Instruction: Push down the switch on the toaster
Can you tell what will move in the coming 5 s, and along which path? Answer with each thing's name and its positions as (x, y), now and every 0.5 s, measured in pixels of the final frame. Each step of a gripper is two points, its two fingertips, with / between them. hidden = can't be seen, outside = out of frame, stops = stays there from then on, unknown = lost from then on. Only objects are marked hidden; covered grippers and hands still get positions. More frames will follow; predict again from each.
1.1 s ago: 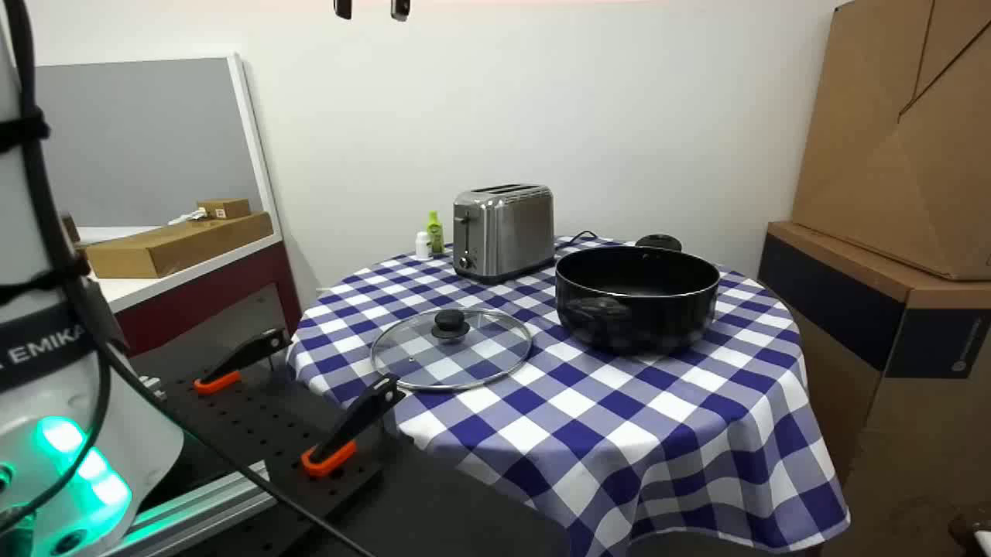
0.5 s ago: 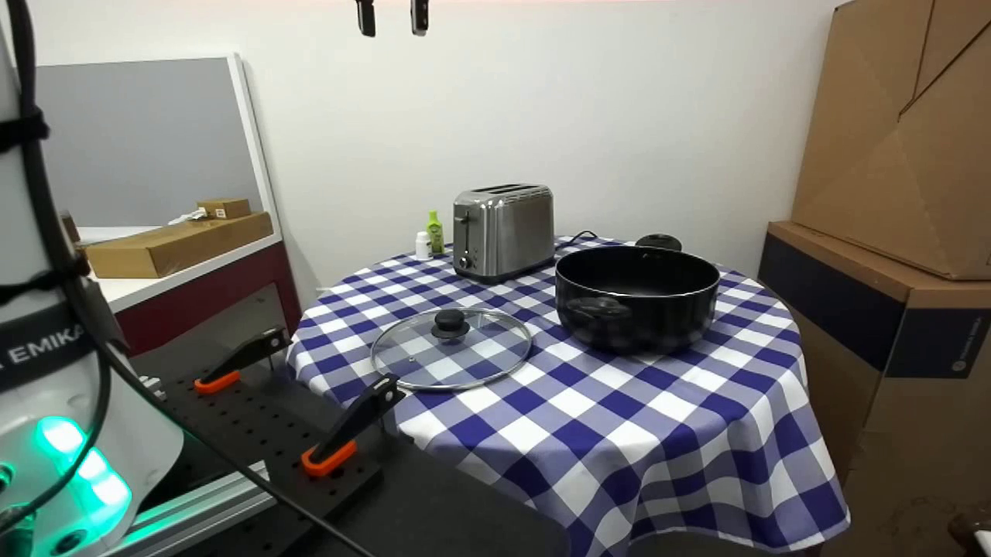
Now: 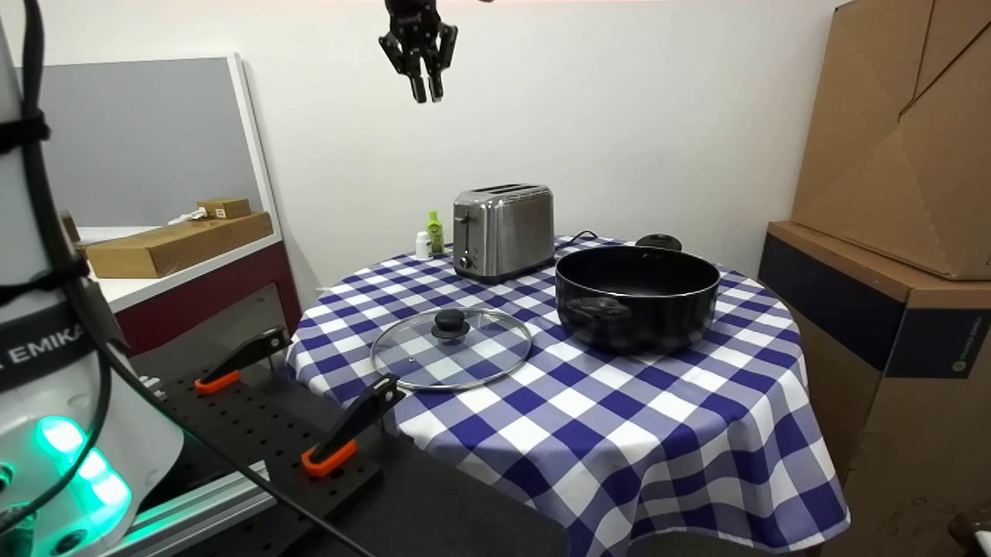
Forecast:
black toaster lever: (461, 220) (461, 220) (461, 220) (462, 221) (463, 233) (465, 251) stops
gripper: (439, 100)/(424, 102) (447, 160)/(447, 160) (457, 189)/(457, 189) (463, 209)/(463, 209) (466, 227)/(466, 227) (469, 248)/(469, 248) (468, 247)/(467, 247) (434, 235)/(434, 235) (453, 191)/(452, 191) (468, 153)/(448, 151) (481, 116)/(438, 115)

